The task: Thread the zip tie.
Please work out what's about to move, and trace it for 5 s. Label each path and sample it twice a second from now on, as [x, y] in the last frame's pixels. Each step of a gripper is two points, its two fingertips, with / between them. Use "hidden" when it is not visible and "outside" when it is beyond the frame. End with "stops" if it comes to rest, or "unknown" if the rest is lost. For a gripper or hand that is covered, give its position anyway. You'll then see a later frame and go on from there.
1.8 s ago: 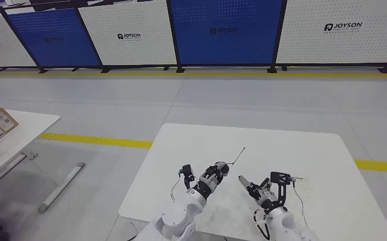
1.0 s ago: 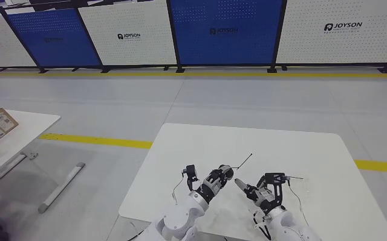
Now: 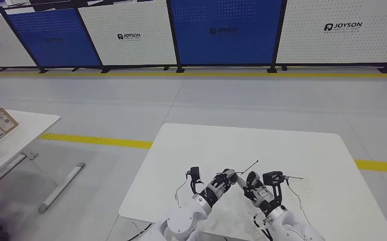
robot's right gripper: [235, 178]/[249, 175] [236, 177]/[248, 174] [236, 176]/[246, 174] [236, 176]/[243, 174] [239, 175]/[239, 175] [239, 176]/[239, 176] [239, 175]/[240, 175] [237, 175]/[246, 173] [239, 174]/[245, 173] [241, 174]/[241, 174] [241, 174]/[241, 174]

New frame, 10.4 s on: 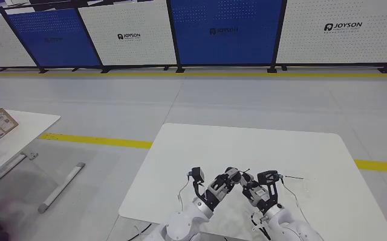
robot's right gripper: [240, 176]/[240, 176] [239, 176]/[239, 176] [239, 175]/[239, 175] [231, 179]/[242, 175] [233, 176]/[239, 174] [236, 175]/[236, 175] [235, 177]/[235, 177] [232, 178]/[242, 174] [237, 174]/[240, 173] stops

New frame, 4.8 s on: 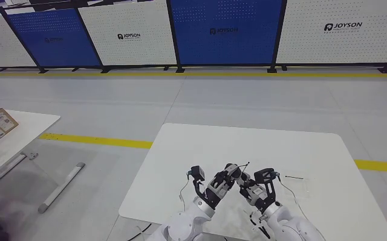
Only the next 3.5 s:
robot's right gripper: [236, 175]/[236, 175] [237, 179]/[240, 178] [233, 180]/[246, 176] [234, 178]/[246, 174] [236, 174]/[241, 173] [239, 174]/[239, 174] [237, 176]/[237, 176] [240, 175]/[240, 175]

